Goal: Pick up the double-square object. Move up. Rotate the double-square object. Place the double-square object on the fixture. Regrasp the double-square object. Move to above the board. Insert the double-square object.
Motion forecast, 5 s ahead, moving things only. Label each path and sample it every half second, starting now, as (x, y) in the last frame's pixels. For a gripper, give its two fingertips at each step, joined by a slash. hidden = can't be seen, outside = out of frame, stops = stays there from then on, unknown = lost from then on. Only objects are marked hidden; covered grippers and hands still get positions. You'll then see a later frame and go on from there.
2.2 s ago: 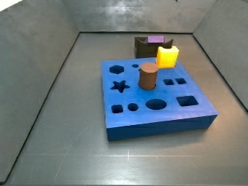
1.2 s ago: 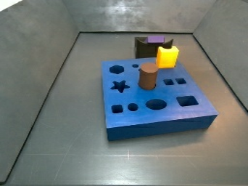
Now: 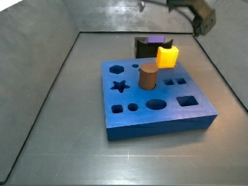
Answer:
purple double-square peg: (153, 42) (153, 42) (153, 42) (153, 42) (150, 33) (148, 15) (145, 1) hidden hidden hidden hidden
gripper: (167, 14)/(142, 13) (165, 29)/(141, 30) (164, 41)/(141, 41) (160, 41)/(146, 41) (156, 31)/(145, 31) (155, 15)/(143, 15) outside outside outside outside outside

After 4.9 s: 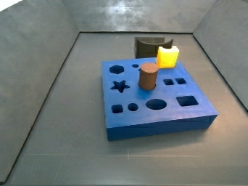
purple double-square peg: hidden (138, 0) (149, 1) (168, 1) (184, 1) (193, 1) (195, 1) (196, 5) (197, 9) (196, 25) (194, 44)
gripper: outside outside outside outside outside outside outside outside outside (210, 16)/(193, 16) (204, 40)/(189, 41)

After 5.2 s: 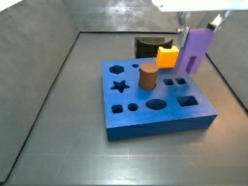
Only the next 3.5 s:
purple double-square peg: (194, 52) (189, 56) (185, 60) (186, 63) (184, 63) (181, 63) (181, 69) (177, 80)
gripper: (201, 46)/(185, 47) (191, 56)/(176, 57) (187, 56)/(173, 58) (194, 56)/(180, 58) (192, 56)/(177, 58) (188, 56)/(173, 58) (189, 61)/(175, 62) (185, 74)/(172, 76)

